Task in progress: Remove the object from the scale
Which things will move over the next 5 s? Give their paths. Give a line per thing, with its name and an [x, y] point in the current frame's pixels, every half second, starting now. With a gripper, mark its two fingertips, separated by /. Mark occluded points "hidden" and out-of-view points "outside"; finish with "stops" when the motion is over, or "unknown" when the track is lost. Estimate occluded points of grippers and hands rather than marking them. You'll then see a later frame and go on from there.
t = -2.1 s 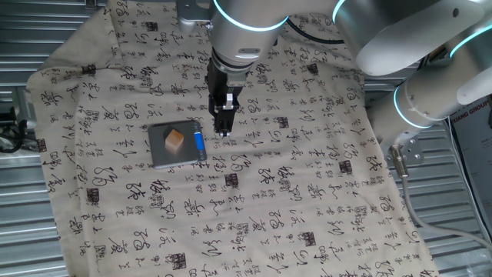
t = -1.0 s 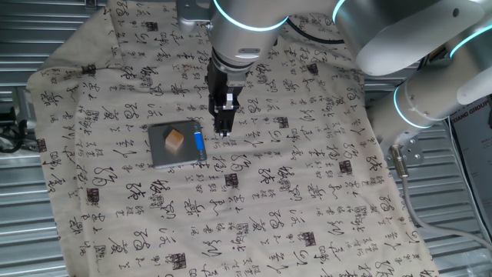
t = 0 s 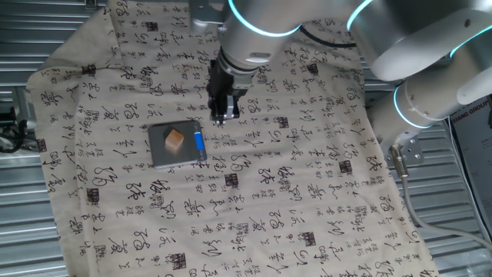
gripper: [215, 121]/[213, 102] [215, 111]/[215, 111] [215, 111]/[215, 111] [215, 111]/[215, 111] [215, 111]/[215, 111] [214, 112]/[214, 112] [204, 115]/[204, 115] [189, 121]/[189, 121] [185, 125]/[185, 125] [181, 129]/[181, 129] [176, 132]/[176, 132]

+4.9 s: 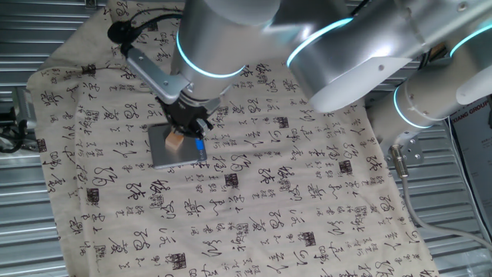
gripper: [178, 131]/[178, 131] [176, 133]/[176, 133] [178, 136]/[173, 132] [181, 142]/[168, 131] [181, 143]/[168, 132] [181, 144]/[168, 133] [180, 146]/[168, 135] stops

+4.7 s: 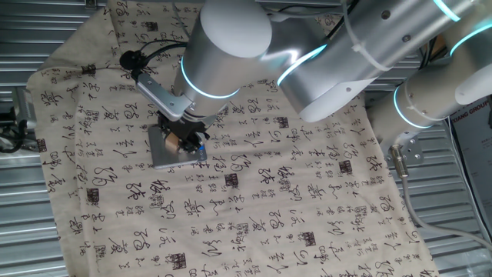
wooden block: [175, 140] [175, 140] [175, 140] [174, 140] [174, 137] [173, 134] [175, 141] [181, 156] [191, 172] [195, 180] [195, 181]
gripper: [180, 149]/[168, 138] [180, 148]/[168, 137] [178, 147]/[170, 139] [178, 147]/[169, 139] [177, 141]/[169, 132] [176, 140]/[169, 130] [178, 148]/[173, 137] [187, 175]/[184, 163] [193, 185]/[192, 173] stops

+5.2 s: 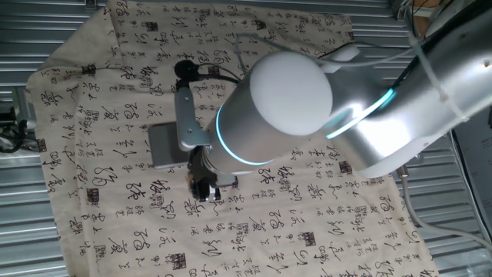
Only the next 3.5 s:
gripper: [194, 190]/[192, 177] [193, 195]/[191, 183] [194, 194]/[193, 182] [194, 194]/[192, 182] [195, 196]/[192, 179] [196, 202]/[191, 172] [199, 197]/[192, 161] [199, 197]/[192, 161]

